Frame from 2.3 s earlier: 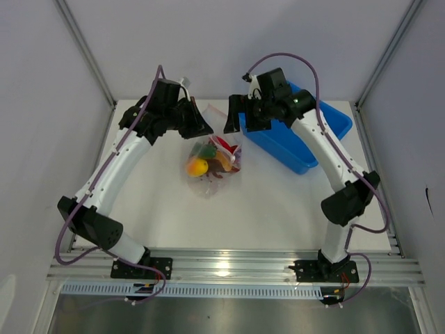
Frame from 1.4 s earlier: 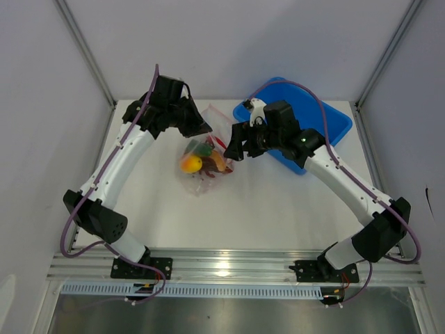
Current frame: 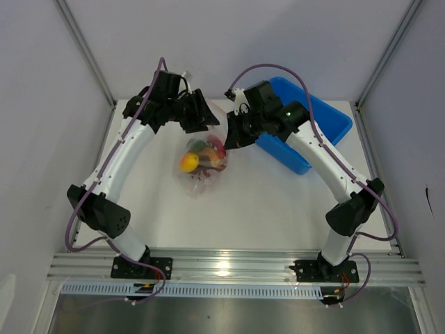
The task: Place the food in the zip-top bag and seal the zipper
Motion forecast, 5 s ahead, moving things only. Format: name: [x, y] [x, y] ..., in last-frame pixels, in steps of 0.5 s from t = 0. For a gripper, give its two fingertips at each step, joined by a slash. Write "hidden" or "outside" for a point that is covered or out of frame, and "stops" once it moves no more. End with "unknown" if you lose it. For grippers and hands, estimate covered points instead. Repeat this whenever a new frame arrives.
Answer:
clear zip-top bag of toy food: [204, 152] [218, 163] [232, 174] [236, 177] [235, 179] [234, 181] [234, 181] [231, 181] [221, 181] [208, 183] [209, 185]
robot's left gripper: [208, 128]/[218, 123] [197, 112]/[211, 115] [211, 111]/[221, 119] [232, 114]/[233, 127] [247, 134]/[242, 146] [251, 146]/[247, 157] [242, 145]/[244, 157] [233, 156]/[234, 157] [223, 153]/[223, 153] [219, 154]/[219, 154] [219, 156]/[219, 156]
robot's right gripper: [226, 147]/[227, 147] [231, 162]/[232, 162] [244, 156]/[245, 156] [245, 154]/[245, 154] [243, 157]/[244, 156] [243, 158]/[243, 158] [244, 160]/[245, 160] [242, 159]/[243, 158] [235, 154]/[242, 151] [236, 153]/[252, 148] [230, 151]/[241, 145]

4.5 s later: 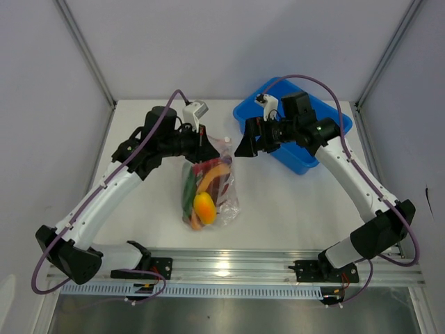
robot's left gripper: [219, 154]/[219, 154] [219, 156]/[219, 156] [224, 156]/[224, 156] [227, 156]/[227, 156] [226, 158]/[226, 158] [218, 157]/[218, 157] [208, 143]/[221, 149] [219, 128]/[227, 144] [239, 137]/[238, 148] [236, 153]/[236, 158] [232, 155]/[232, 156]
robot's right gripper: [236, 153]/[252, 148] [230, 151]/[241, 145] [227, 153]/[234, 146] [225, 152]/[227, 151] [226, 145]/[226, 145] [232, 147]/[232, 147] [229, 151]/[229, 151] stops

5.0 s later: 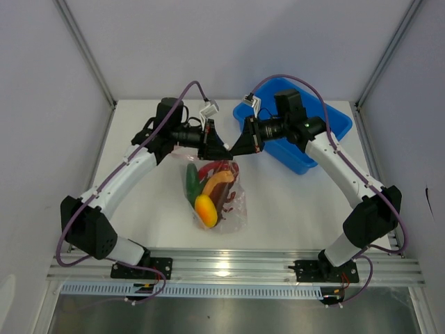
clear zip-top bag of toy food: [212, 187] [208, 191] [208, 191] [207, 190] [209, 189] [209, 191] [210, 194] [212, 194] [214, 195] [214, 198] [213, 202]
robot's left gripper: [232, 155]/[233, 156] [221, 155]/[222, 156] [217, 156]/[217, 156] [219, 155]/[219, 155] [220, 152]/[220, 152] [220, 152]/[220, 152] [214, 148]/[219, 150] [213, 156]/[219, 160] [209, 160]/[209, 160] [213, 163]/[213, 163] [215, 157]/[220, 159]
robot's right gripper: [229, 154]/[229, 154] [229, 154]/[229, 154] [226, 161]/[230, 156] [220, 158]/[224, 152] [213, 166]/[215, 160] [213, 165]/[213, 165] [214, 168]/[214, 168] stops

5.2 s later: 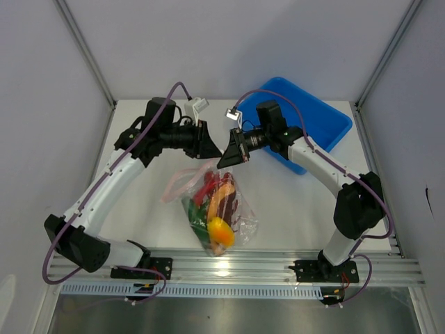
clear zip-top bag of toy food: [213, 205] [213, 205] [213, 205] [213, 205] [213, 205] [215, 205] [217, 205] [218, 205] [222, 199] [231, 190] [233, 185]
robot's left gripper: [219, 153]/[222, 154] [220, 151]/[223, 152] [221, 151]/[224, 152] [217, 147]/[222, 149] [224, 152]/[227, 154] [224, 154]/[227, 155] [224, 154]/[224, 155] [223, 155]/[224, 155] [222, 158]/[223, 158] [217, 161]/[217, 161] [209, 164]/[209, 164]
robot's right gripper: [217, 167]/[217, 167] [217, 167]/[217, 167] [217, 167]/[217, 167] [217, 168]/[217, 168] [217, 168]/[217, 168] [217, 168]/[217, 168] [218, 167]/[218, 167] [219, 165]/[219, 165] [224, 158]/[224, 158] [236, 147]/[236, 147] [244, 143]/[244, 143]

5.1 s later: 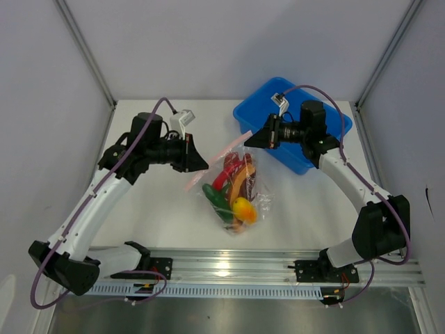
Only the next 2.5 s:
clear zip-top bag of toy food: [233, 184] [233, 182] [225, 183] [217, 177] [216, 172] [215, 168]
robot's left gripper: [207, 165]/[207, 165] [189, 175]/[190, 175] [168, 181]/[181, 182] [146, 175]/[173, 173] [151, 178]/[177, 177] [168, 182]/[191, 180]
robot's right gripper: [245, 142]/[245, 142] [248, 141]/[248, 141] [241, 143]/[241, 143] [214, 129]/[214, 129] [209, 126]/[223, 130] [243, 154]/[266, 151]

